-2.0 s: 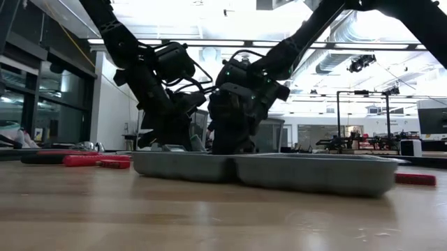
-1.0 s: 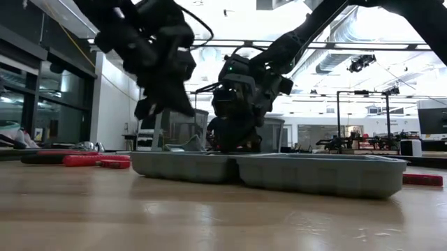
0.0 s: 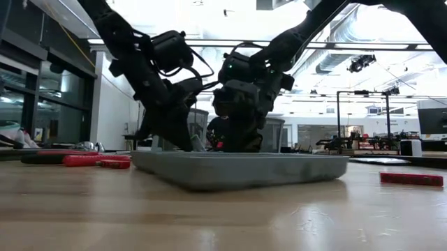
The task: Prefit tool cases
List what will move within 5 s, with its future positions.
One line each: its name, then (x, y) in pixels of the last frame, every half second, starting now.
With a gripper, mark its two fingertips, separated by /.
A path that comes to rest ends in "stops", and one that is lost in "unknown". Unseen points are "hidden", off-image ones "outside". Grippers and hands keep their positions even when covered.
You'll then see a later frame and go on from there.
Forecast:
grey plastic tool case: (240, 170) (236, 171) (236, 172) (215, 174) (163, 173) (173, 172) (203, 172) (223, 172) stops
robot's left gripper: (191, 153)/(191, 153) (191, 152)/(191, 152) (190, 150)/(190, 150) (189, 150)/(189, 150) (191, 149)/(191, 149) (194, 147)/(194, 147) (200, 141)/(200, 141) (211, 130)/(211, 130) (211, 124)/(213, 121) (203, 135)/(206, 132) (206, 150)/(216, 137)
robot's right gripper: (223, 152)/(226, 159) (221, 138)/(226, 147) (192, 114)/(199, 121) (211, 144)/(219, 152) (218, 131)/(226, 140) (231, 141)/(241, 152) stops

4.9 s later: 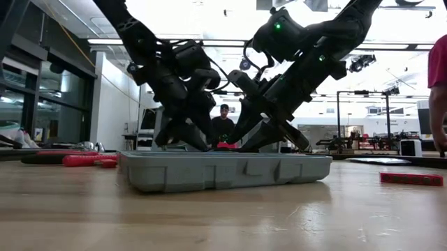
grey plastic tool case: (225, 172) (220, 169) (222, 169) (219, 167) (197, 161) (203, 145) (223, 138) (239, 150) (254, 162) (254, 165) (248, 164)
red-handled screwdriver: (106, 160) (106, 160) (108, 160) (115, 160) stops
hex key set in red holder: hidden hidden hidden hidden hidden hidden hidden hidden (204, 140) (211, 138) (222, 137)
robot's left gripper: (207, 150)/(215, 140) (196, 156)/(211, 142) (206, 165)/(221, 152) (221, 156)/(221, 156) (223, 145)/(223, 145) (206, 135)/(206, 135) (214, 113)/(214, 113) (207, 117)/(207, 117) (207, 119)/(207, 119) (212, 130)/(212, 130) (228, 120)/(228, 120)
robot's right gripper: (230, 145)/(239, 153) (230, 145)/(240, 152) (230, 144)/(240, 152) (227, 140)/(236, 148) (228, 141)/(238, 150) (255, 161)/(266, 168) (250, 151)/(260, 158) (245, 130)/(255, 141) (296, 163)/(307, 168) (284, 158)/(295, 163) (278, 154)/(289, 160)

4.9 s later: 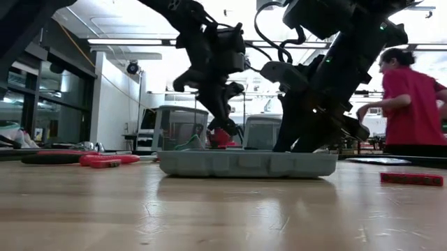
grey plastic tool case: (247, 164) (252, 164) (259, 166) (260, 167) (246, 166) (246, 166) (246, 167) (244, 168) (241, 168) stops
hex key set in red holder: (221, 136) (223, 139) (214, 143) (198, 138) (192, 119) (191, 143) (195, 151) (196, 152) stops
robot's left gripper: (224, 121)/(224, 121) (227, 124)/(227, 124) (217, 133)/(217, 133) (189, 129)/(189, 129) (194, 105)/(194, 105) (193, 134)/(193, 134) (197, 139)/(197, 139) (202, 140)/(200, 139) (209, 111)/(206, 106) (208, 77)/(208, 77) (187, 89)/(187, 89)
robot's right gripper: (278, 155)/(290, 161) (276, 153)/(288, 160) (292, 158)/(305, 165) (284, 160)/(295, 164) (280, 158)/(291, 163) (278, 157)/(289, 162) (276, 156)/(288, 161) (276, 156)/(288, 161) (264, 148)/(275, 155) (258, 144)/(269, 151) (253, 120)/(260, 127)

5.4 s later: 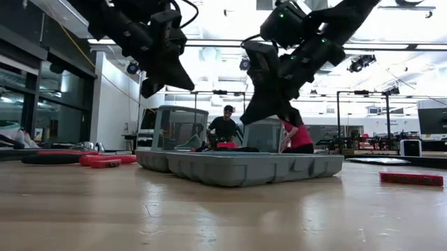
grey plastic tool case: (240, 168) (240, 168) (240, 168) (244, 148) (248, 169) (251, 169) (254, 169) (262, 170) (289, 171) stops
hex key set in red holder: (198, 153) (198, 153) (198, 153) hidden (222, 152) (225, 152) (227, 153) (231, 153) (241, 153) stops
robot's left gripper: (193, 88)/(193, 88) (147, 121)/(147, 121) (133, 170)/(133, 170) (152, 169)/(152, 169) (159, 167)/(159, 167) (163, 165)/(163, 165) (163, 165)/(163, 165) (164, 165)/(164, 165) (174, 172)/(174, 172) (178, 171)/(178, 171) (180, 169)/(180, 169)
robot's right gripper: (243, 122)/(243, 122) (246, 136)/(246, 136) (261, 151)/(261, 151) (269, 157)/(269, 157) (259, 129)/(259, 129) (245, 139)/(245, 139) (246, 142)/(246, 142) (248, 142)/(248, 142) (249, 143)/(249, 143) (246, 156)/(246, 156) (249, 140)/(249, 140)

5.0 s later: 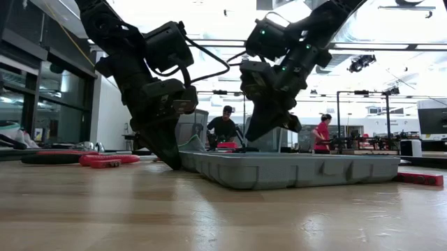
grey plastic tool case: (288, 170) (278, 167) (277, 167) (282, 167) (278, 165) (275, 164) (281, 165) (297, 169) (302, 169) (302, 169) (295, 169)
long red bit holder: (415, 178) (418, 178) (418, 178) (418, 178) (418, 178) (418, 178) (425, 179) (441, 181) stops
hex key set in red holder: (237, 153) (229, 153) (229, 153) (233, 153) (230, 152) (227, 151) (229, 151) (235, 151) stops
robot's left gripper: (180, 169)/(180, 169) (181, 168)/(181, 168) (178, 150)/(178, 150) (180, 165)/(180, 165) (188, 162)/(188, 162) (189, 161)/(189, 161) (187, 162)/(187, 162) (188, 161)/(188, 161) (208, 116)/(208, 116) (230, 131)/(230, 131) (232, 145)/(232, 145)
robot's right gripper: (249, 140)/(249, 140) (240, 155)/(240, 155) (248, 146)/(248, 146) (247, 149)/(247, 149) (241, 152)/(241, 152) (244, 153)/(244, 153) (275, 165)/(275, 165) (270, 159)/(270, 159) (266, 143)/(266, 143) (263, 148)/(263, 148) (256, 154)/(256, 154)

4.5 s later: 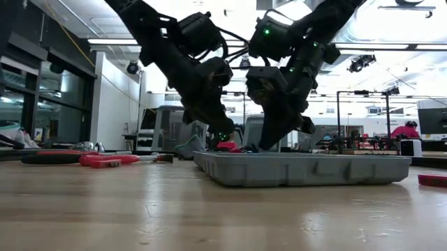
grey plastic tool case: (302, 169) (295, 169) (288, 168) (285, 168) (283, 168) (277, 167) (275, 168) (274, 167) (273, 166) (268, 165) (269, 165)
hex key set in red holder: (240, 151) (237, 151) (235, 153) hidden hidden hidden hidden hidden hidden (219, 151) (220, 151)
robot's left gripper: (230, 131)/(230, 131) (232, 145)/(232, 145) (231, 147)/(231, 147) (203, 132)/(203, 132) (179, 151)/(179, 151) (190, 155)/(190, 155) (188, 146)/(188, 146) (159, 165)/(159, 165) (176, 160)/(176, 160) (178, 159)/(178, 159) (179, 152)/(179, 152)
robot's right gripper: (263, 148)/(263, 148) (256, 154)/(256, 154) (252, 152)/(252, 152) (251, 155)/(251, 155) (249, 153)/(249, 153) (240, 148)/(240, 148) (245, 143)/(245, 143) (245, 145)/(245, 145) (242, 150)/(242, 150) (239, 155)/(239, 155) (271, 155)/(271, 155)

